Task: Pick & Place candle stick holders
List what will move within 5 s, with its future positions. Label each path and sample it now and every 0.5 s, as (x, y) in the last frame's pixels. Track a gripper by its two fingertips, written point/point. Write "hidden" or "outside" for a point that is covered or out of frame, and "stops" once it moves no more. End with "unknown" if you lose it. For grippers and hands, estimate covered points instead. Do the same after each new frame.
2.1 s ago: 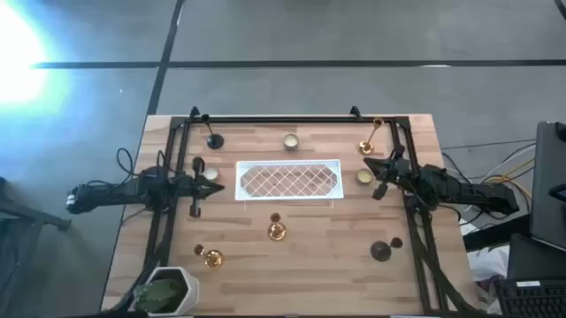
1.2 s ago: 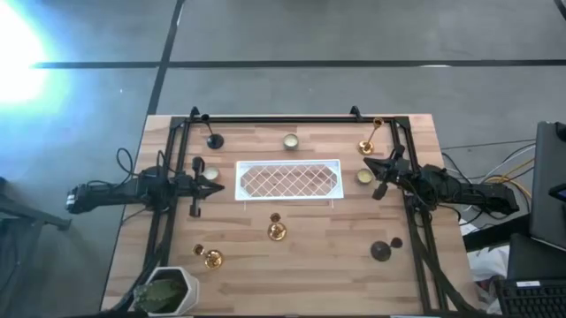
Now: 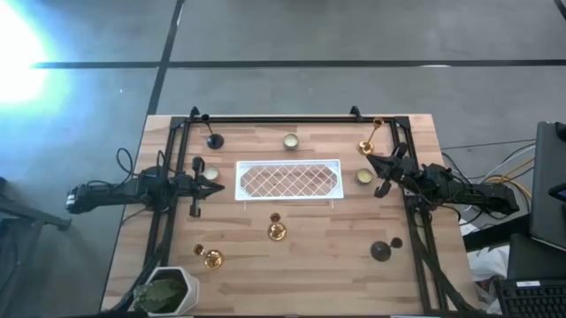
robot's right gripper: (366, 156)/(366, 156) (372, 149)/(372, 149) (366, 144)/(366, 144) (379, 145)/(379, 145) (376, 145)/(379, 144) (374, 141)/(382, 140) (373, 137)/(383, 135) (368, 135)/(378, 133) (365, 127)/(369, 126) (369, 127)/(369, 127) (367, 117)/(367, 117)

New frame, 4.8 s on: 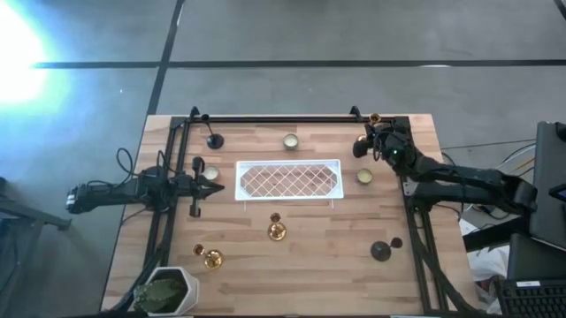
gold candlestick holder: (367, 133) (358, 132) (338, 156) (329, 159) stops
robot's right gripper: (365, 124)/(365, 124) (352, 123)/(352, 123) (330, 151)/(330, 151) (321, 153)/(321, 153) (325, 151)/(325, 151) (324, 153)/(324, 153) (325, 152)/(325, 152) (325, 153)/(325, 152) (322, 157)/(328, 148) (335, 156)/(344, 143) (362, 180)/(364, 170)

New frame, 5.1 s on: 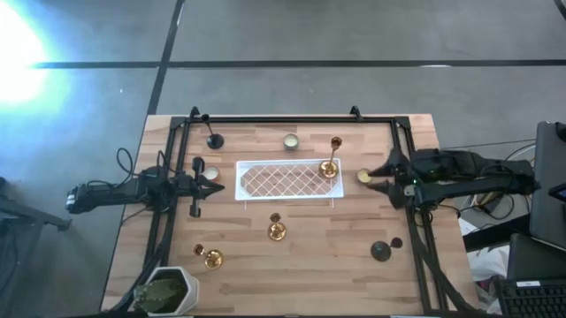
black candlestick holder: (386, 248) (386, 248) (386, 248) (386, 248) (386, 248) (386, 247) (386, 243) (383, 240) (374, 230) (355, 209) (329, 196)
robot's right gripper: (366, 187)/(368, 177) (386, 206)/(388, 200) (395, 222)/(398, 218) (411, 240)/(414, 237) (395, 255)/(398, 250) (388, 255)/(395, 245) (386, 246)/(393, 237) (386, 238)/(386, 238) (377, 225)/(377, 225) (355, 204)/(355, 204) (326, 192)/(326, 192)

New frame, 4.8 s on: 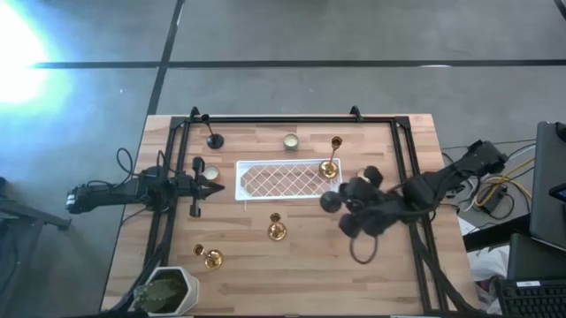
black candlestick holder: (338, 199) (315, 193) (297, 181) (295, 179) (297, 174) (301, 169) (302, 166) hidden hidden hidden hidden
robot's right gripper: (337, 196)/(337, 196) (313, 190)/(313, 190) (297, 180)/(297, 180) (300, 178)/(300, 178) (305, 174)/(305, 174) (306, 170)/(306, 170) (307, 162)/(307, 162) stops

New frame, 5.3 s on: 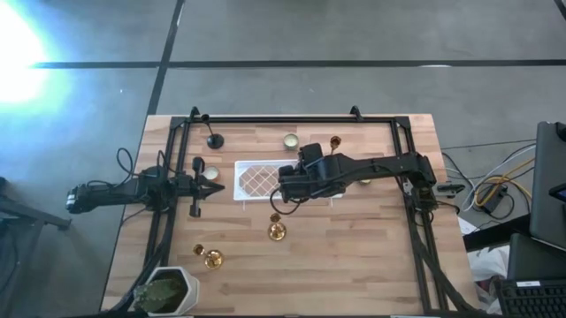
robot's right gripper: (307, 161)/(307, 161) (307, 162)/(307, 162) (308, 162)/(308, 162) (307, 160)/(310, 159) (302, 162)/(313, 159) (301, 166)/(314, 163) (299, 184)/(310, 180) (311, 244)/(316, 238) (310, 255)/(312, 250) (297, 245)/(301, 239) (277, 233)/(284, 223)

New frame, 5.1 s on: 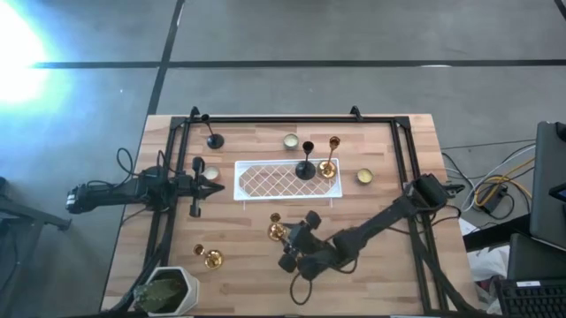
robot's left gripper: (226, 189)/(226, 189) (226, 189)/(226, 189) (226, 189)/(226, 189) (226, 189)/(226, 189) (225, 184)/(225, 184) (221, 200)/(221, 200) (229, 194)/(225, 205) (257, 200)/(251, 211) (268, 215)/(261, 226) (277, 220)/(270, 230) (274, 202)/(270, 214)
robot's right gripper: (276, 234)/(282, 224) (272, 226)/(277, 218) (271, 227)/(275, 221) (291, 235)/(295, 228) (333, 253)/(334, 248) (340, 221)/(342, 219) (335, 208)/(337, 206) (338, 210)/(340, 207) stops

